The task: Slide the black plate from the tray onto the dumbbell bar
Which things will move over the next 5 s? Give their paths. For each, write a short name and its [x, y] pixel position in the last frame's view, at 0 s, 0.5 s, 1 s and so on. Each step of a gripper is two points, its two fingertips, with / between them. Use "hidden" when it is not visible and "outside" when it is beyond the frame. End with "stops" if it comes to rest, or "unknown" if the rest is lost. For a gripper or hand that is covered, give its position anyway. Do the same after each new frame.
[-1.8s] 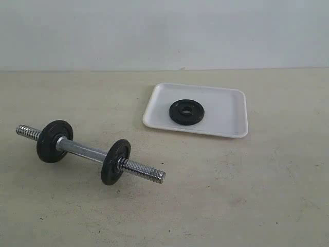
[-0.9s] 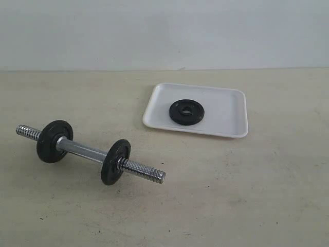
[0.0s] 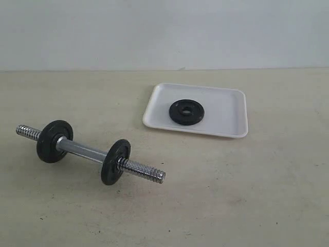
robot's left gripper: outside outside outside outside outside outside outside outside [38, 32]/[40, 34] [20, 5]/[21, 9] [36, 13]/[39, 18]

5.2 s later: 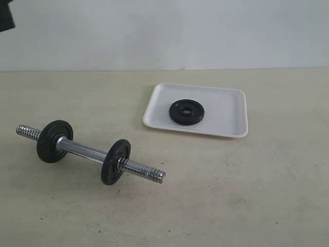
robot's left gripper: outside [103, 31]/[105, 33] [97, 30]/[100, 33] [90, 75]/[91, 77] [70, 134]/[71, 136] [74, 121]/[96, 155] [70, 114]/[80, 155] [79, 130]/[78, 173] [80, 130]/[81, 172] [80, 130]/[81, 173] [82, 128]/[85, 171]

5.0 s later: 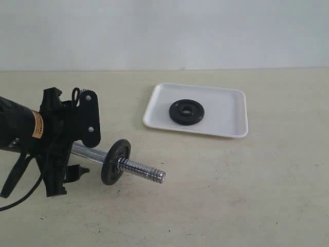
chrome dumbbell with black plates: [86, 152] [86, 152] [86, 152] [86, 152] [86, 152] [86, 152] [96, 147] stops
robot's left gripper: [82, 128]/[85, 171] [82, 128]/[85, 170] [84, 126]/[87, 168] [84, 127]/[88, 169] [82, 127]/[90, 169] [79, 130]/[89, 170] [101, 147]/[92, 187] [106, 145]/[98, 185] [115, 123]/[109, 161] [107, 127]/[100, 164] [117, 135]/[111, 169]
robot's right gripper: outside outside outside [259, 27]/[259, 27] [237, 18]/[273, 22] [235, 9]/[270, 21] [235, 9]/[270, 13] stops

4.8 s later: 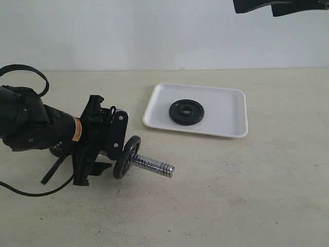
chrome dumbbell with black plates: [97, 147] [97, 147] [97, 148] [98, 146] [91, 150] [85, 151] [79, 144] [73, 141] [69, 140] [65, 139] [63, 141]
robot's left gripper: [115, 130]/[109, 166] [119, 136]/[114, 168] [117, 147]/[115, 159] [120, 149]/[120, 160] [116, 146]/[119, 157] [105, 144]/[107, 155] [103, 136]/[107, 147] [90, 132]/[94, 142] [84, 131]/[88, 141] [83, 132]/[87, 142] [80, 133]/[84, 143]
robot's right gripper: [234, 7]/[269, 12] [233, 5]/[268, 11] [233, 5]/[268, 11] [233, 5]/[268, 11] [228, 27]/[261, 32] [227, 25]/[260, 31] [221, 34]/[252, 37] [185, 68]/[223, 53] [192, 103]/[228, 90] [175, 101]/[209, 89] [168, 104]/[200, 96]

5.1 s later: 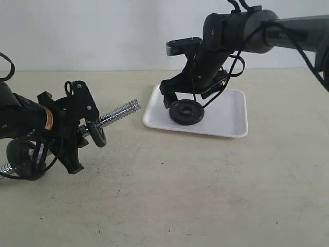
black weight plate: [187, 112] [187, 112] [183, 113] [184, 113] [189, 112] [192, 111] [193, 111] [201, 110] [202, 105] [187, 95] [171, 82]
robot's right gripper: [167, 106]/[199, 99] [175, 116]/[207, 108] [165, 117]/[198, 112] [168, 118]/[201, 113] [177, 123]/[210, 116] [176, 119]/[209, 113] [177, 118]/[207, 112] [181, 119]/[211, 112] [186, 104]/[218, 96] [171, 92]/[197, 99] [152, 68]/[176, 87]

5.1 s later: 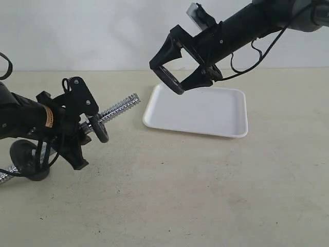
chrome dumbbell with black plates: [65, 140] [70, 137] [75, 135] [81, 137] [80, 138] [72, 143] [70, 144] [70, 142] [71, 141] [71, 140] [75, 141]
black weight plate: [169, 80] [155, 80] [151, 81] [151, 81] [151, 81] [151, 81] [152, 81] [153, 83] [153, 81] [153, 79] [143, 86]
robot's left gripper: [83, 130]/[88, 140] [89, 125]/[94, 134] [94, 120]/[101, 129] [101, 122]/[108, 131] [101, 121]/[108, 130] [91, 129]/[97, 137] [89, 131]/[95, 139] [88, 129]/[95, 138] [88, 127]/[96, 135] [88, 127]/[96, 135] [93, 127]/[99, 136]
robot's right gripper: [152, 68]/[176, 88] [137, 66]/[161, 90] [135, 67]/[160, 90] [135, 67]/[160, 90] [135, 67]/[159, 90] [135, 67]/[160, 90] [135, 68]/[160, 90] [136, 69]/[161, 91] [136, 69]/[161, 91] [136, 67]/[162, 88] [126, 75]/[153, 93]

